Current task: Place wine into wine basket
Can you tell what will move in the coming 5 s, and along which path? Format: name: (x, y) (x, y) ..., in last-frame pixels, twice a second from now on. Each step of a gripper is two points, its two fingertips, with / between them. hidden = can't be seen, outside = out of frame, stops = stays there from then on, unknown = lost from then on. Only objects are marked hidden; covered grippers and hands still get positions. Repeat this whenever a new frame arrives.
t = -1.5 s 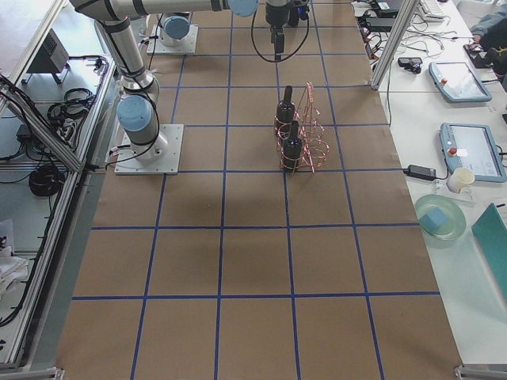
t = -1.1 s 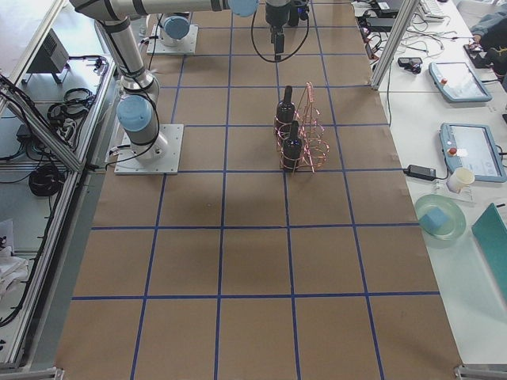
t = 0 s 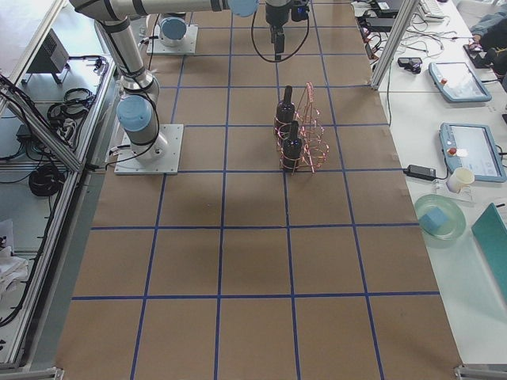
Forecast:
dark wine bottle: (296, 2) (287, 18) (277, 34) (267, 49) (261, 54) (257, 57) (255, 61) stops
robot's left gripper: outside outside (283, 10)/(283, 14) (270, 26)/(269, 30) (260, 33)/(260, 37) (257, 36)/(257, 40) (256, 37)/(254, 42) (263, 24)/(260, 35) outside/(281, 5) outside outside
robot's right gripper: (274, 44)/(277, 61) (274, 45)/(277, 61) (274, 45)/(277, 61) (274, 45)/(277, 61) (273, 45)/(277, 62) (272, 47)/(275, 63) (272, 47)/(275, 63) (272, 47)/(275, 63) (272, 40)/(275, 56) (268, 44)/(270, 60) (264, 30)/(265, 46)

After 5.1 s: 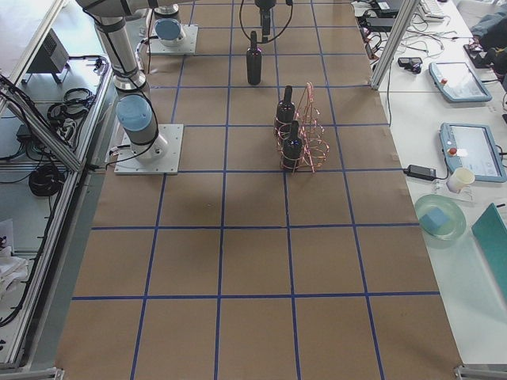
dark wine bottle: (254, 61) (254, 61) (254, 61) (254, 61) (254, 61) (254, 61) (251, 62) (249, 62) (255, 70) (268, 85) (281, 99)
robot's right gripper: (263, 26)/(264, 41) (260, 20)/(259, 33) (254, 30)/(253, 42) (254, 35)/(253, 47) (253, 39)/(253, 47) (253, 40)/(253, 46) (253, 38)/(253, 43) (249, 37)/(249, 41) (250, 49)/(251, 54) (261, 66)/(262, 72) (282, 74)/(284, 80)

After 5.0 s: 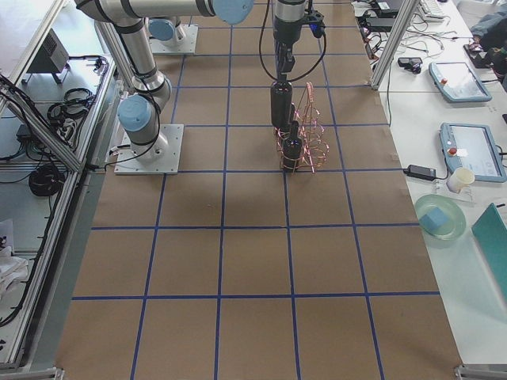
dark wine bottle: (281, 99) (289, 104) (291, 109) (292, 111) (293, 113) (294, 115) (293, 115) (293, 118) (293, 121) (293, 124) (291, 128)
robot's right gripper: (282, 74)/(284, 80) (288, 77)/(290, 83) (291, 83)/(293, 90) (292, 86)/(294, 93) (293, 88)/(295, 95) (293, 90)/(295, 97) (293, 90)/(295, 97) (292, 93)/(294, 99) (292, 97)/(294, 104) (293, 104)/(295, 111) (291, 109)/(293, 116)

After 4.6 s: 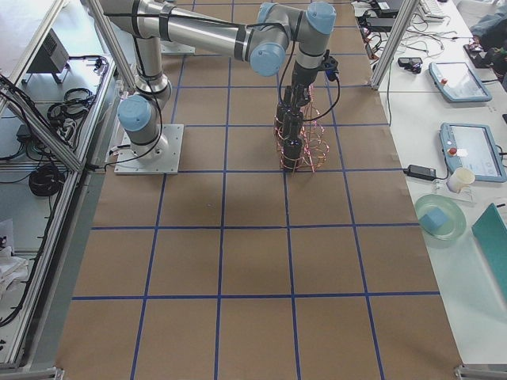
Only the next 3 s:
robot's right gripper: (293, 105)/(295, 112) (291, 110)/(293, 117) (291, 112)/(292, 119) (295, 98)/(299, 117) (288, 63)/(294, 80) (278, 40)/(279, 56) (278, 40)/(279, 55)

